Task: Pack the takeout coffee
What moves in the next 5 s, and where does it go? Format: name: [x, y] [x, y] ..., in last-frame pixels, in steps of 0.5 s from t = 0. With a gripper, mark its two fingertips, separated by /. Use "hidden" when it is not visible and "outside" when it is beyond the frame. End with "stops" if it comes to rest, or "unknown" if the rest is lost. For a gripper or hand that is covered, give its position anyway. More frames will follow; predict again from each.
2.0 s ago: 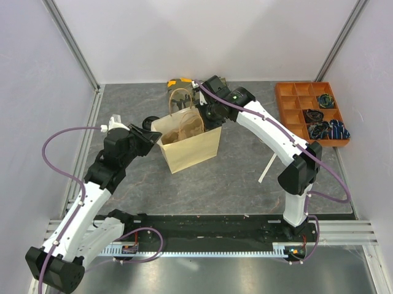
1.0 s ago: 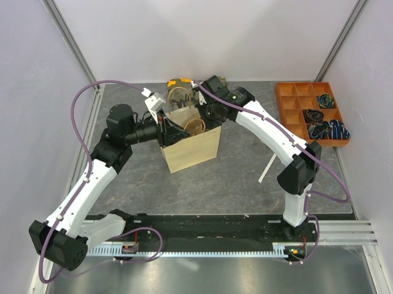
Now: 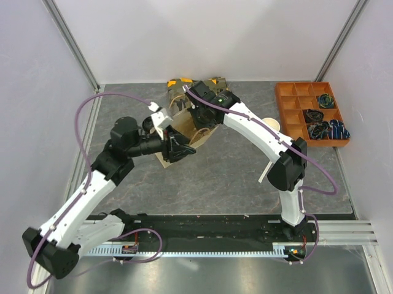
tan paper bag with handles: [187, 135] [186, 136] [188, 136] [194, 137] [195, 138] [196, 137] [194, 139] [192, 135] [191, 129] [191, 128] [190, 125]
brown pulp cup carrier: [187, 134] [188, 137] [189, 137] [195, 137] [196, 136] [197, 135] [196, 135] [192, 133] [190, 129] [190, 129] [189, 126]
robot's left gripper: [191, 140]/[195, 149] [150, 136]/[164, 138] [163, 144]/[167, 143] [180, 147]/[180, 147] [179, 145]/[179, 145] [179, 146]/[179, 146] [180, 146]/[180, 146] [169, 139]/[171, 137] [159, 117]/[169, 116] [178, 109]/[186, 116] [181, 104]/[181, 104]
robot's right gripper: [201, 131]/[201, 131] [205, 132]/[205, 132] [206, 132]/[206, 132] [211, 132]/[211, 132] [211, 130]/[211, 130] [213, 127]/[213, 127] [212, 129]/[212, 129] [211, 129]/[211, 129] [208, 125]/[208, 125] stops

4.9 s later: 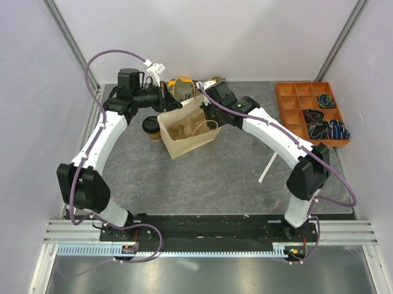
tan paper bag with handles: [190, 126] [189, 124] [189, 125] [188, 126] [189, 127] [189, 127] [190, 126] [191, 124] [193, 124] [193, 129] [199, 141]
brown pulp cup carrier: [189, 127] [188, 123] [188, 125] [189, 129] [190, 132] [190, 134] [190, 133] [191, 133] [192, 133] [194, 137] [200, 149]
robot's left gripper: [181, 106]/[181, 106] [182, 104]/[182, 104] [183, 105]/[183, 105] [181, 105]/[181, 105] [181, 106]/[181, 106] [181, 106]/[181, 106] [182, 106]/[182, 106] [182, 107]/[182, 107] [185, 108]/[185, 108] [186, 111]/[186, 111] [180, 119]/[184, 120]
robot's right gripper: [209, 124]/[209, 124] [204, 120]/[204, 120] [204, 122]/[204, 122] [204, 124]/[204, 124] [200, 125]/[206, 121] [195, 124]/[208, 116] [192, 117]/[205, 108] [201, 95]/[216, 88] [213, 97]/[223, 90] [220, 108]/[220, 108] [226, 123]/[226, 123]

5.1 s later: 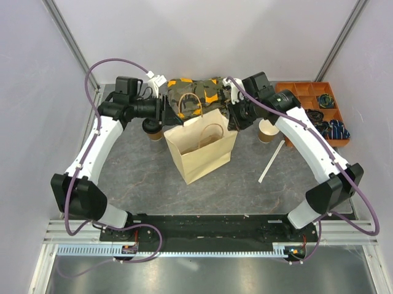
tan paper bag with handles: [201, 145] [206, 155] [211, 159] [213, 161] [214, 161] [210, 155] [206, 150] [211, 154] [213, 157] [210, 159] [212, 166]
brown pulp cup carrier: [201, 153] [206, 163] [209, 168] [210, 169] [211, 169] [208, 163] [205, 153] [209, 155] [211, 155] [210, 154] [210, 158]
robot's left gripper: [178, 121]/[183, 123] [177, 127]/[183, 131] [181, 140]/[186, 150] [190, 146]/[192, 149] [195, 143]/[195, 143] [186, 132]/[191, 141] [168, 123]/[180, 136] [155, 114]/[170, 124] [138, 112]/[157, 115] [142, 122]/[160, 128] [144, 125]/[161, 131]
robot's right gripper: [229, 128]/[229, 128] [232, 145]/[239, 142] [229, 130]/[244, 116] [225, 134]/[229, 115] [220, 135]/[220, 133] [225, 134]/[225, 134] [224, 137]/[224, 137] [223, 136]/[223, 136] [223, 135]/[223, 135] [223, 139]/[223, 139] [223, 145]/[223, 145]

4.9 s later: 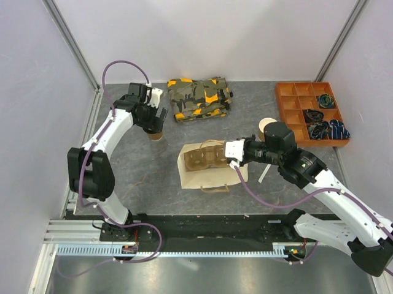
tan paper bag with handles: [212, 165] [212, 166] [212, 166] [211, 166] [210, 166] [209, 165] [209, 164] [209, 163] [209, 161] [208, 159] [205, 154]
coffee cup with black lid: [154, 129] [154, 129] [154, 129] [155, 129] [155, 129] [155, 129] [156, 129] [156, 130] [157, 130] [158, 120] [155, 115]
robot's left gripper: [143, 123]/[161, 130] [145, 120]/[162, 126] [146, 119]/[163, 125] [147, 120]/[164, 126] [147, 118]/[164, 125] [149, 120]/[164, 125] [149, 120]/[164, 126] [151, 121]/[163, 126] [150, 122]/[163, 127] [149, 106]/[163, 111] [140, 102]/[155, 111]
robot's right gripper: [224, 144]/[224, 144] [222, 145]/[222, 145] [222, 146]/[222, 146] [222, 146]/[222, 146] [222, 146]/[222, 146] [222, 145]/[222, 145] [222, 145]/[222, 145] [222, 145]/[222, 145] [222, 144]/[222, 144] [220, 142]/[220, 142] [217, 138]/[217, 138]

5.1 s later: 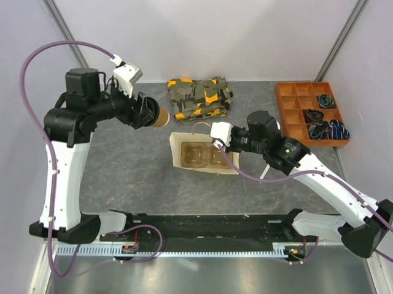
tan paper bag with handles: [204, 153] [199, 151] [198, 152] [194, 154] [195, 155] [194, 157] [192, 159] [191, 159] [189, 160] stops
brown pulp cup carrier: [206, 155] [204, 157] [203, 158] [199, 160] [197, 160] [196, 161] stops
coffee cup with black lid: [155, 114] [166, 123] [179, 141] [185, 140] [187, 143] [185, 146] [183, 151] [182, 154] hidden hidden hidden
robot's left gripper: [139, 103]/[154, 114] [151, 110]/[161, 128] [169, 127]/[173, 148] [178, 127]/[182, 146] [182, 130]/[183, 149] [181, 134]/[181, 154] [181, 136]/[179, 155] [181, 139]/[178, 157] [179, 148]/[175, 165] [177, 149]/[174, 166] [178, 146]/[176, 163]
robot's right gripper: [216, 137]/[216, 137] [215, 136]/[215, 136] [214, 137]/[214, 137] [212, 137]/[212, 137] [209, 137]/[209, 137] [209, 140]/[209, 140] [209, 141]/[209, 141] [209, 141]/[209, 141] [207, 144]/[207, 144] stops

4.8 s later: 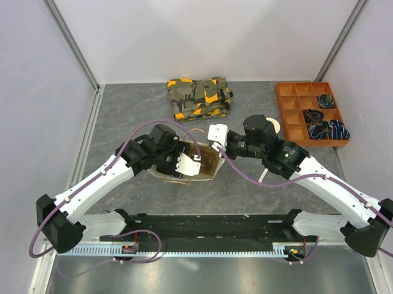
tan paper bag with handles: [187, 160] [188, 159] [190, 158] [192, 155] [194, 153] [195, 151] [199, 144] [201, 141] stops
brown pulp cup carrier: [193, 160] [194, 159] [195, 158] [196, 156] [196, 155] [197, 154] [197, 151] hidden hidden hidden hidden
robot's left gripper: [178, 148]/[174, 165] [179, 144]/[177, 161] [181, 142]/[179, 159] [183, 140]/[182, 157] [183, 141]/[182, 158] [185, 141]/[184, 157] [186, 136]/[186, 152] [188, 134]/[188, 150] [190, 132]/[190, 147] stops
robot's right gripper: [208, 145]/[208, 145] [208, 145]/[208, 145] [209, 144]/[209, 144] [211, 143]/[211, 143] [211, 143]/[211, 143] [213, 138]/[213, 138] [213, 131]/[213, 131] [214, 127]/[214, 127] [216, 124]/[216, 124] stops

